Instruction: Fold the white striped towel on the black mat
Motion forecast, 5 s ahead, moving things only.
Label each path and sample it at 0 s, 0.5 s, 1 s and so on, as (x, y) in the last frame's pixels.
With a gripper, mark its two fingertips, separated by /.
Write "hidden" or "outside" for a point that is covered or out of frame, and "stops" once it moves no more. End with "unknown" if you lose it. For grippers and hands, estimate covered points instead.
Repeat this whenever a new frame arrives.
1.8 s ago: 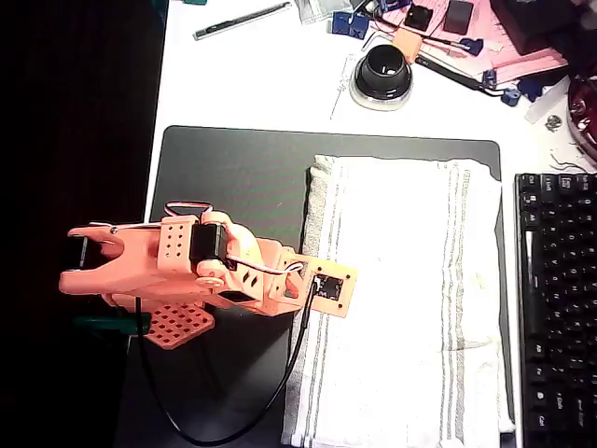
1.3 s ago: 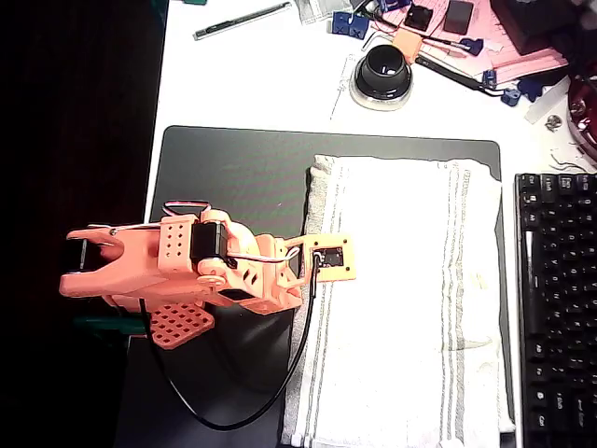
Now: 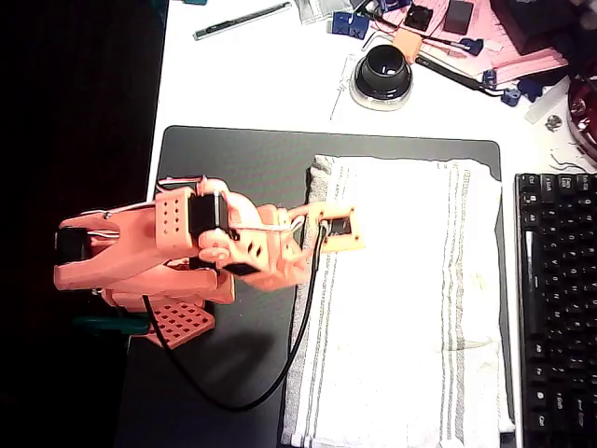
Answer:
white striped towel: (400, 304) (400, 304) (400, 304) (400, 304) (400, 304) (401, 311) (404, 327) (407, 343) (406, 357) (399, 369) (395, 376)
orange robot gripper: (306, 273)/(304, 267) (335, 220)/(333, 210) (364, 166)/(362, 153) (385, 170)/(384, 145) (400, 187)/(399, 151) (409, 207)/(409, 174) (423, 239)/(424, 216) (437, 271)/(439, 258) (434, 314)/(437, 307) (404, 374)/(409, 367) (374, 395)/(380, 388)

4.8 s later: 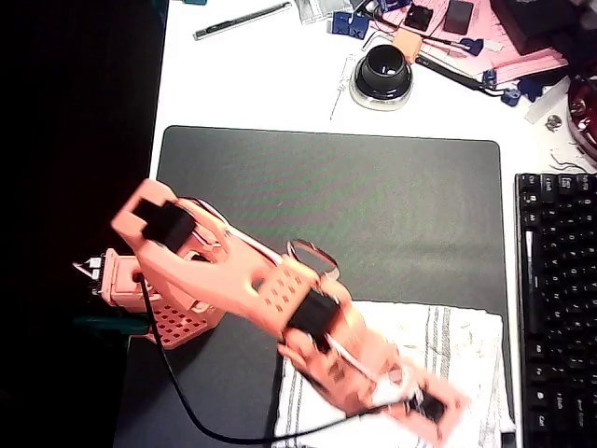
white striped towel: (395, 376) (395, 376) (395, 376) (395, 376) (395, 376) (395, 376) (395, 376) (395, 376) (395, 376) (387, 375) (347, 368)
orange robot gripper: (386, 410)/(393, 402) (356, 373)/(361, 366) (326, 337)/(329, 331) (297, 301)/(297, 295) (294, 303)/(295, 297) (291, 305)/(293, 298) (287, 313)/(293, 306) (280, 348)/(303, 340) (272, 383)/(313, 374) (278, 375)/(301, 370) (257, 359)/(263, 356)

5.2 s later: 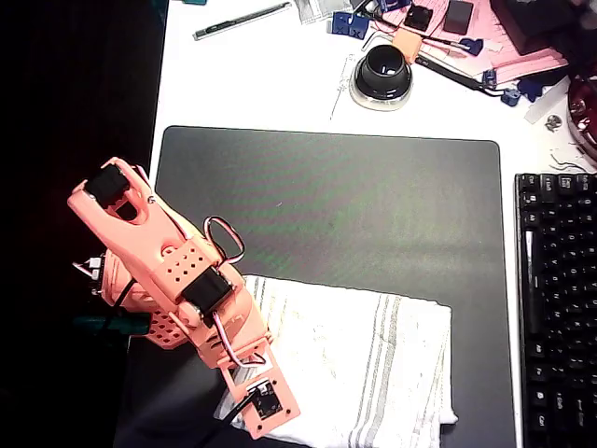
white striped towel: (341, 366) (363, 369) (406, 373) (422, 373) stops
orange robot gripper: (252, 357)/(258, 353) (289, 350)/(296, 347) (379, 362)/(385, 357) (437, 369)/(443, 365) (438, 377)/(475, 356) (436, 341)/(466, 312) (441, 331)/(457, 309) (449, 361)/(462, 343) (455, 413)/(479, 385) (412, 376)/(427, 357) (369, 339)/(375, 329)

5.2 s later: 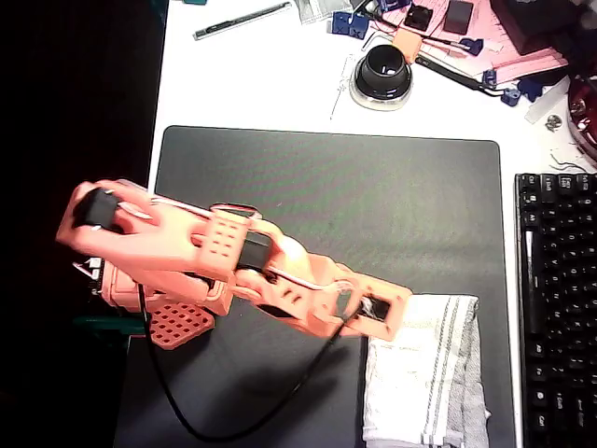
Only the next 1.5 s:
orange robot gripper: (352, 325)/(354, 317) (333, 317)/(335, 310) (315, 309)/(316, 302) (297, 301)/(297, 295)

